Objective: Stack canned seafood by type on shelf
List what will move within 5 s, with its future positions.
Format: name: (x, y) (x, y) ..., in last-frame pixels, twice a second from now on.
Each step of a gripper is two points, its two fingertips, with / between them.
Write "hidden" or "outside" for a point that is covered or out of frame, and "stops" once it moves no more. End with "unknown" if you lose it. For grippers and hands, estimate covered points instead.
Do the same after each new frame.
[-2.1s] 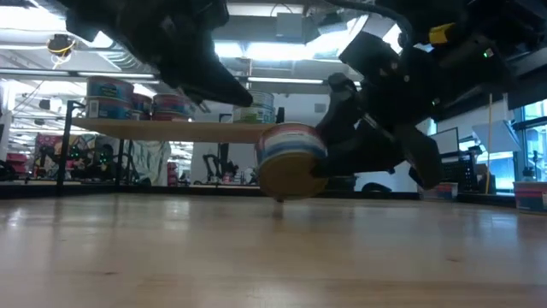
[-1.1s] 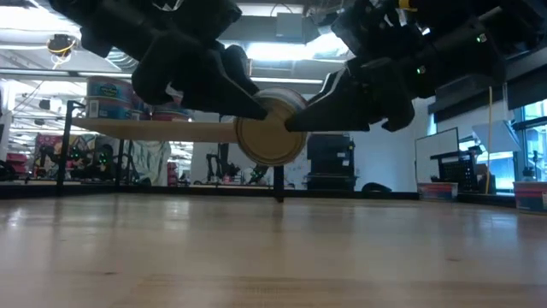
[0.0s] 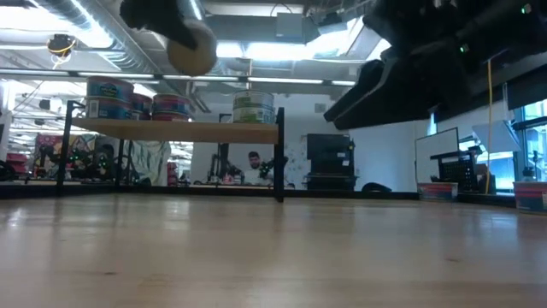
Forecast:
red and blue labelled can: (192, 48) (157, 86) (154, 103) stops
robot's left gripper: (197, 40)/(199, 48) (160, 77)/(163, 87) (157, 95)/(159, 106) (154, 105)/(157, 114) (154, 109)/(157, 117) (155, 108)/(156, 117) (154, 108)/(153, 117) (161, 106)/(161, 116) (159, 96)/(159, 113) (161, 99)/(163, 114) (160, 101)/(163, 115)

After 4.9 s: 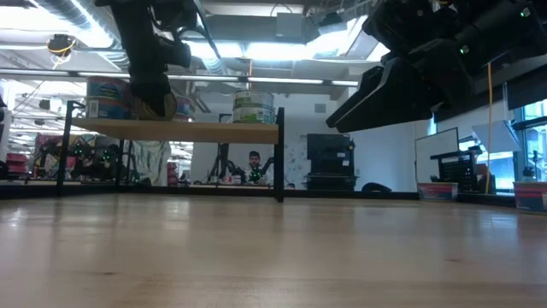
robot's left gripper: (161, 101)/(162, 115) (163, 108)/(164, 119) (164, 104)/(164, 112) (161, 100)/(161, 109) (162, 104)/(163, 113) (163, 104)/(163, 113) (166, 103)/(165, 113) (169, 102)/(168, 117) (173, 100)/(172, 114) (179, 94)/(184, 105) (177, 91)/(179, 85)

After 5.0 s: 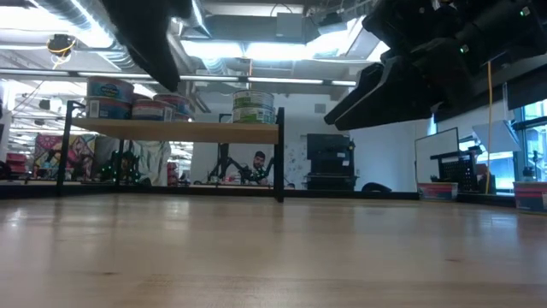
green labelled tuna can: hidden hidden hidden hidden hidden hidden (115, 205) (188, 203) stops
robot's left gripper: (177, 91)/(179, 85) (86, 58)/(57, 4) outside outside outside outside (142, 197)/(118, 203) (202, 157)/(193, 154) (164, 163)/(140, 164) (144, 169)/(122, 177) (165, 108)/(165, 107)
robot's right gripper: (339, 105)/(327, 103) (337, 100)/(325, 101) (334, 94)/(323, 96) (334, 94)/(323, 96) (334, 94)/(323, 96) (334, 95)/(323, 97) (339, 104)/(327, 104) (341, 107)/(329, 107) (327, 95)/(315, 107) (311, 90)/(304, 105) (305, 88)/(303, 109)

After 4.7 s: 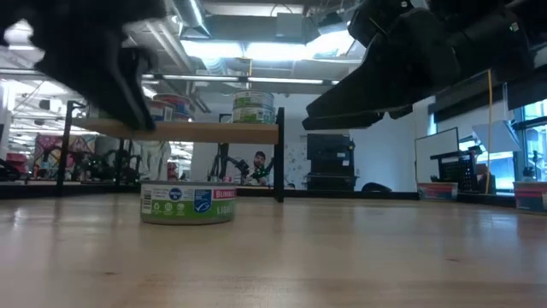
green labelled tuna can: (188, 203) (188, 203) (189, 203) (187, 202) (183, 199) (179, 196) (177, 195) (177, 194) (177, 193) (177, 184) (197, 137)
robot's left gripper: (151, 134)/(138, 133) (158, 136)/(157, 136) (168, 183)/(167, 183) (153, 192)/(153, 192) (149, 194)/(149, 194) (150, 192)/(150, 192) (148, 192)/(147, 192) (149, 192)/(148, 192) (149, 192)/(149, 192) (154, 185)/(154, 185) (162, 136)/(162, 135)
robot's right gripper: (309, 89)/(304, 107) (302, 80)/(300, 103) (299, 75)/(297, 100) (251, 140)/(239, 120) (219, 186)/(198, 135) (223, 192)/(199, 141) (209, 206)/(184, 153) (210, 212)/(184, 161) (209, 222)/(183, 171) (202, 206)/(192, 183) (214, 144)/(209, 126)

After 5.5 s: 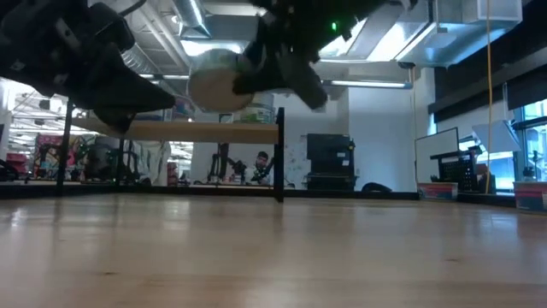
green labelled tuna can: (221, 81) (217, 25) (203, 59) (193, 97) (205, 108) (202, 113) stops
robot's left gripper: (173, 101)/(172, 101) (176, 129)/(175, 123) (156, 168)/(154, 161) (122, 188)/(115, 180) (102, 185)/(90, 175) (98, 185)/(86, 175) (102, 179)/(90, 168) (166, 127)/(158, 119) (175, 100)/(178, 98) (190, 109)/(193, 108) (199, 112)/(200, 112)
robot's right gripper: (236, 77)/(234, 63) (226, 16)/(230, 7) (205, 46)/(211, 40) (197, 85)/(203, 78) (208, 102)/(214, 93) (197, 101)/(209, 85) (212, 59)/(221, 43) (331, 125)/(321, 102) (349, 208)/(345, 188) (348, 218)/(347, 197) (331, 214)/(333, 195)

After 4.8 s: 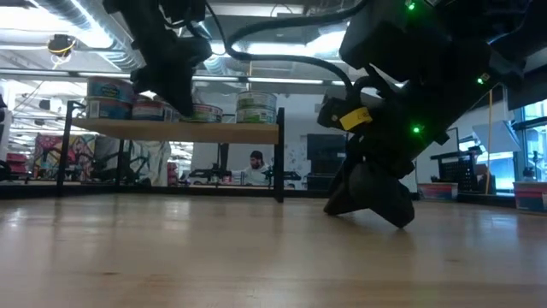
green labelled tuna can: (202, 115) (203, 115) (204, 116) (208, 120) (209, 121) (212, 122) (215, 122) stops
robot's left gripper: (189, 116)/(191, 115) (207, 121)/(209, 121) (219, 127)/(220, 127) (223, 111)/(224, 110) (211, 107)/(213, 108) (216, 120)/(218, 120) (218, 119)/(220, 119) (222, 112)/(223, 112) (224, 56)/(225, 55) (210, 80)/(210, 78) (220, 137)/(220, 135)
robot's right gripper: (337, 216)/(338, 196) (327, 213)/(330, 194) (328, 213)/(330, 194) (327, 213)/(329, 194) (325, 212)/(328, 193) (324, 211)/(327, 193) (324, 211)/(327, 193) (323, 211)/(326, 193) (323, 210)/(326, 191) (396, 134)/(390, 124) (540, 104)/(525, 109)

